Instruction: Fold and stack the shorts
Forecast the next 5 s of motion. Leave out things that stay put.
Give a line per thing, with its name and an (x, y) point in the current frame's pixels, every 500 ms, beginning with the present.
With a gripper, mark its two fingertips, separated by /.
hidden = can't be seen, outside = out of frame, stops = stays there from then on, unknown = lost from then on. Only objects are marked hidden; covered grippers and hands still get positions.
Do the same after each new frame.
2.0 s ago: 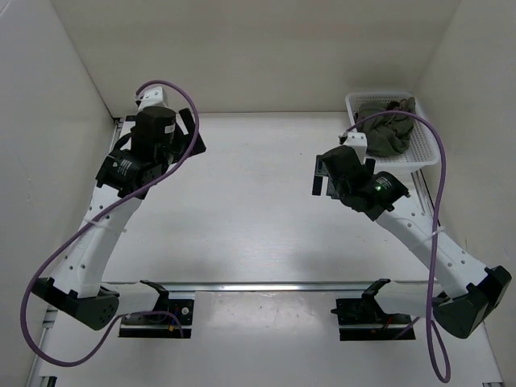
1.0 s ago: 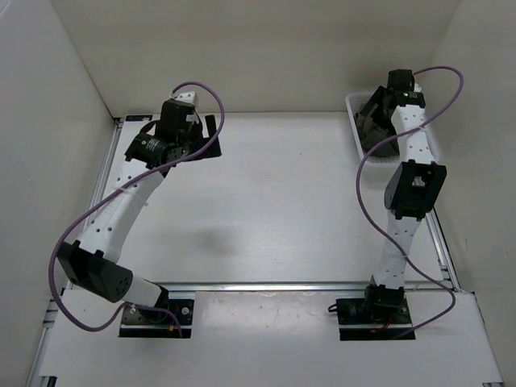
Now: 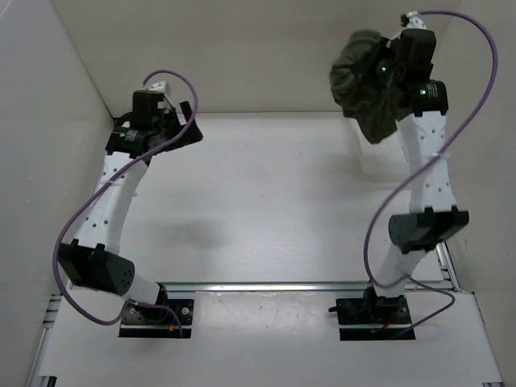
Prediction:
olive green shorts: (368, 85) (224, 182) (223, 206) (223, 206) (224, 201) (271, 204) (276, 212) (275, 212) (271, 193) (261, 124) (256, 150)
robot's left gripper: (175, 143)/(201, 134) (144, 148)/(169, 135) (161, 187)/(183, 174) (173, 188)/(192, 177) (200, 159)/(200, 159) (282, 174)/(308, 174) (224, 207)/(248, 202) (225, 243)/(243, 239) (236, 222)/(237, 221) (200, 95)/(201, 94) (203, 207)/(220, 199)
robot's right gripper: (355, 69)/(357, 70) (265, 171)/(285, 170) (262, 202)/(283, 200) (261, 209)/(283, 207) (300, 178)/(322, 182) (360, 171)/(381, 184) (315, 208)/(336, 215) (309, 226)/(322, 231) (313, 215)/(313, 215) (316, 80)/(316, 80) (320, 212)/(332, 217)

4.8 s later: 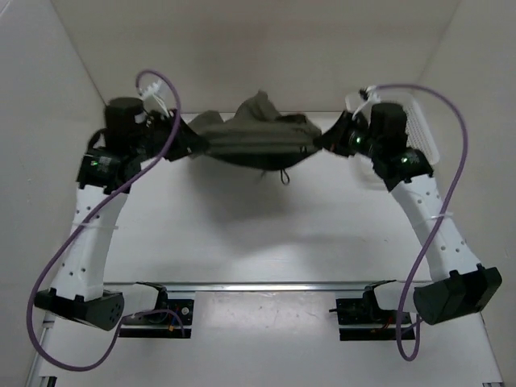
olive green shorts: (258, 138) (253, 167) (249, 179) (247, 177) (260, 181) (271, 184) (273, 183) (239, 164) (208, 157) (239, 177) (268, 189)
robot's left gripper: (205, 142)/(208, 141) (203, 212)/(215, 206) (199, 221)/(215, 211) (160, 195)/(173, 181) (166, 196)/(180, 184) (195, 221)/(213, 211) (208, 214)/(208, 214) (190, 122)/(190, 122) (190, 134)/(190, 134) (295, 174)/(310, 177) (209, 188)/(231, 180)
robot's right gripper: (317, 140)/(318, 140) (328, 208)/(333, 210) (272, 215)/(295, 212) (228, 229)/(237, 226) (306, 213)/(306, 213) (315, 228)/(336, 233) (308, 236)/(313, 238) (335, 118)/(335, 118) (287, 163)/(291, 163) (348, 189)/(356, 193) (337, 199)/(351, 204)

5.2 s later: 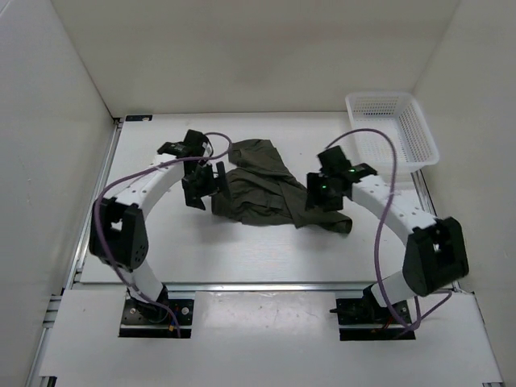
olive green shorts: (268, 189) (268, 189) (268, 189) (272, 178) (271, 183) (271, 183) (270, 183) (266, 183) (268, 185) (263, 146) (259, 146)
robot's left gripper: (207, 208)/(230, 199) (216, 208)/(228, 204) (222, 205)/(222, 205) (217, 191)/(217, 191) (211, 189)/(211, 189) (211, 190)/(211, 190) (211, 190)/(211, 190) (204, 188)/(204, 188) (203, 195)/(203, 195) (201, 110)/(201, 110) (185, 180)/(198, 175)
robot's right gripper: (307, 208)/(324, 209) (292, 214)/(304, 212) (301, 209)/(301, 209) (337, 146)/(339, 146) (330, 167)/(338, 170) (314, 201)/(324, 212) (319, 203)/(324, 209) (330, 202)/(330, 202) (340, 219)/(340, 219) (346, 111)/(346, 111) (348, 185)/(350, 187)

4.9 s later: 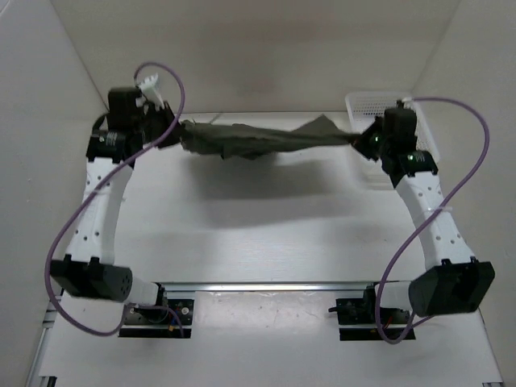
olive green shorts: (260, 139) (258, 170) (256, 187) (255, 187) (252, 188) (251, 190) (264, 168) (301, 163) (320, 164) (320, 164) (312, 168)
robot's left gripper: (190, 136)/(190, 136) (185, 230)/(201, 218) (198, 257)/(214, 239) (211, 240)/(211, 240) (202, 235)/(202, 235) (198, 237)/(198, 237) (182, 174)/(182, 174) (169, 145)/(169, 145) (229, 182)/(248, 174) (263, 186)/(284, 178) (278, 192)/(279, 192)
robot's right gripper: (353, 141)/(353, 141) (345, 223)/(355, 231) (337, 227)/(348, 235) (329, 220)/(341, 229) (325, 227)/(336, 235) (329, 222)/(332, 225) (335, 158)/(335, 158) (358, 128)/(358, 128) (352, 162)/(352, 162) (355, 161)/(355, 161) (356, 160)/(356, 160)

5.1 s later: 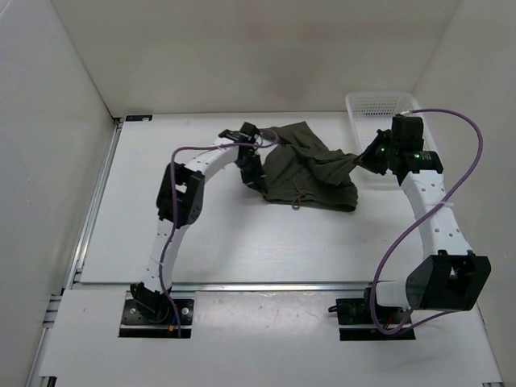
olive green shorts: (309, 169) (249, 170) (247, 175) (247, 175) (247, 176) (245, 182) (237, 196) (237, 197) (237, 195) (226, 182) (254, 206)
robot's left gripper: (264, 191)/(265, 191) (175, 145)/(194, 133) (176, 203)/(198, 188) (204, 198)/(223, 190) (213, 198)/(214, 198) (199, 194)/(199, 194) (181, 247)/(200, 231) (185, 261)/(202, 241) (192, 241)/(193, 240) (159, 155)/(160, 154) (134, 161)/(134, 161)
robot's right gripper: (356, 160)/(356, 160) (340, 168)/(340, 168) (322, 191)/(322, 191) (321, 195)/(321, 195) (321, 195)/(321, 195) (322, 195)/(322, 195) (318, 207)/(318, 207) (315, 208)/(315, 208) (316, 208)/(316, 208) (331, 167)/(331, 167) (392, 167)/(392, 167)

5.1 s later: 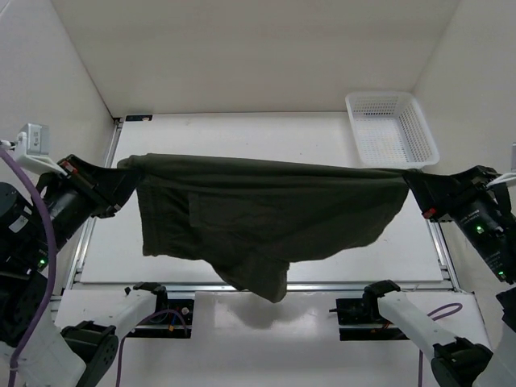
olive green shorts: (265, 216) (264, 207) (252, 197) (252, 196) (252, 194) (252, 189) (253, 185) (253, 185) (251, 186) (249, 186) (249, 194)
robot's left gripper: (141, 166)/(141, 166) (191, 169)/(192, 168) (177, 166)/(196, 153) (178, 239)/(199, 224) (189, 217)/(190, 216) (182, 196)/(183, 195) (180, 197)/(182, 196) (180, 197)/(182, 196) (180, 197)/(181, 196) (173, 205)/(174, 204) (155, 219)/(174, 205)
robot's right gripper: (408, 169)/(408, 169) (342, 139)/(342, 139) (314, 142)/(333, 148) (301, 229)/(321, 232) (287, 246)/(299, 247) (323, 200)/(323, 200) (323, 213)/(335, 215) (302, 226)/(311, 230) (303, 218)/(303, 218) (314, 230)/(314, 230) (314, 244)/(327, 246)

